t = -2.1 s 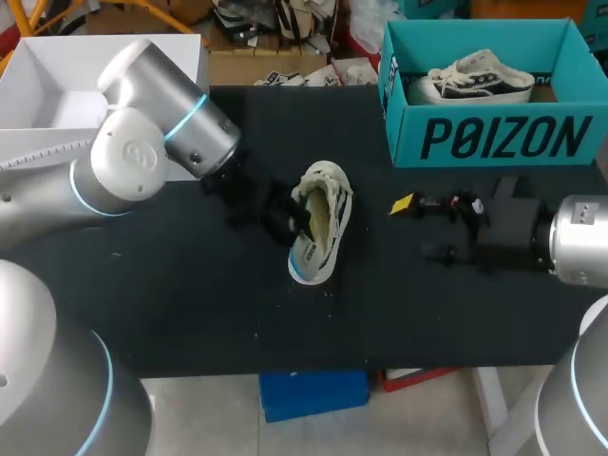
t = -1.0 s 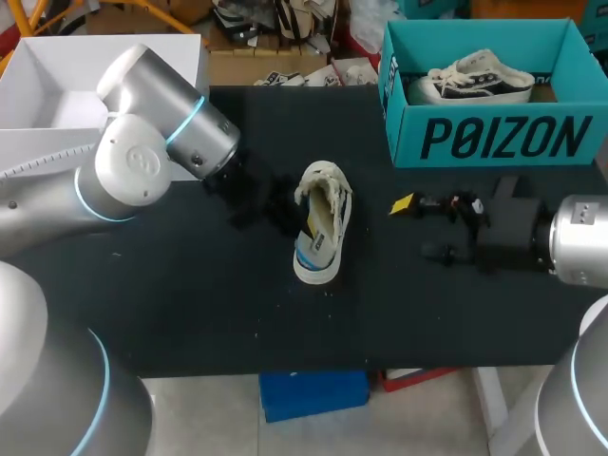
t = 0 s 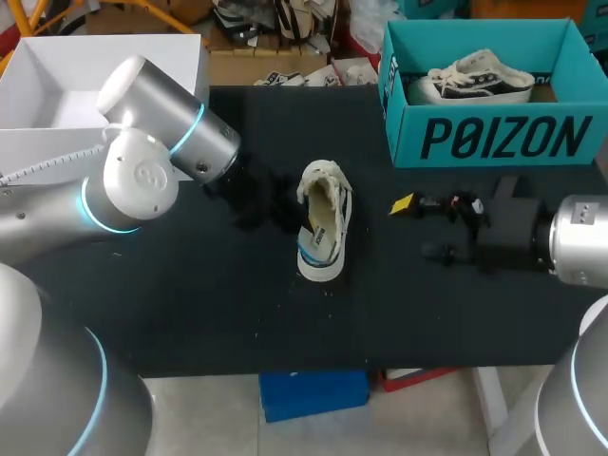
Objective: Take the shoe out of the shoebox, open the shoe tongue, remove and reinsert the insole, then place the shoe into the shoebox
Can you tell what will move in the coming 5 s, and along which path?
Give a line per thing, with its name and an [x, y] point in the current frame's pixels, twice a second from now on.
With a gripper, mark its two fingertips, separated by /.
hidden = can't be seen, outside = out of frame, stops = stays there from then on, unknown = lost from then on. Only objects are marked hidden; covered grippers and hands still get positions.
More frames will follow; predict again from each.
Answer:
robot's left gripper: [315, 231]/[312, 233] [319, 226]/[317, 227] [329, 222]/[318, 229] [320, 229]/[310, 235] [316, 240]/[308, 244] [313, 244]/[313, 244] [313, 243]/[312, 243] [327, 222]/[302, 234] [308, 232]/[306, 232] [312, 244]/[312, 244] [321, 258]/[321, 258]

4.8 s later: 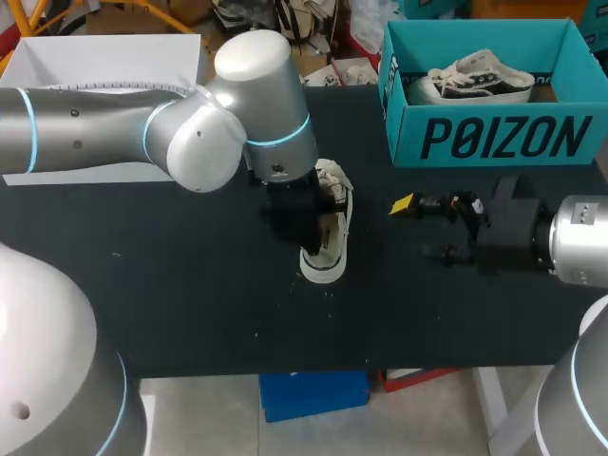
robot's left gripper: [317, 252]/[317, 252] [325, 257]/[325, 257] [327, 224]/[327, 224] [296, 182]/[296, 182] [307, 171]/[307, 171] [321, 181]/[321, 181] [322, 207]/[322, 207] [315, 187]/[315, 187] [302, 185]/[287, 192] [305, 193]/[289, 196] [304, 208]/[290, 208]

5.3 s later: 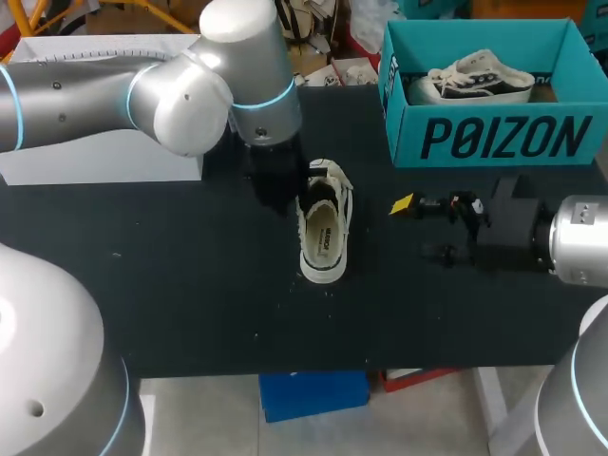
black and white sneaker: [325, 221] [325, 221] [325, 221] [327, 218] [332, 188] [303, 148] [253, 107] [191, 79] [113, 70] [81, 68] [72, 68]
white insole with blue heel: [324, 227] [324, 227] [324, 227] [327, 224] [332, 193] [303, 154] [252, 112] [190, 84] hidden hidden hidden
robot's left gripper: [306, 215]/[291, 216] [307, 226]/[295, 227] [308, 226]/[301, 226] [310, 225]/[308, 225] [316, 190]/[314, 191] [308, 147]/[306, 147] [252, 106]/[251, 106] [168, 87]/[166, 88] [99, 79]/[98, 81] [65, 81]/[65, 83] [64, 82]/[63, 83]

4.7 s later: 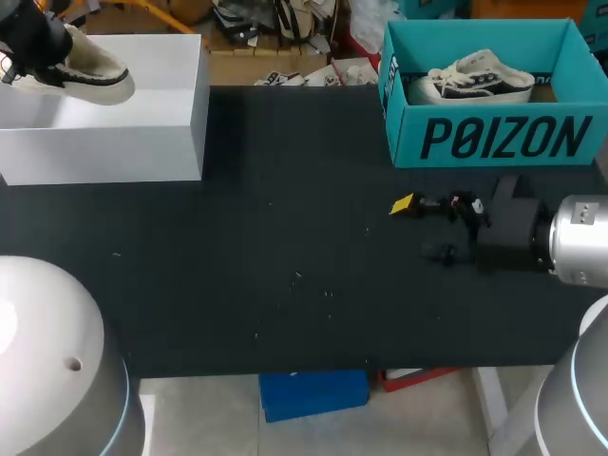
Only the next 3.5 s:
black and white sneaker: [72, 68] [73, 68] [73, 68] [64, 70] [78, 85] [100, 112] [110, 128] [110, 136]
robot's left gripper: [63, 82]/[62, 83] [64, 82]/[63, 83] [64, 82]/[63, 83] [58, 80]/[57, 82] [80, 96]/[79, 97] [105, 123]/[105, 124] [112, 126]/[109, 132] [112, 110]/[107, 124]

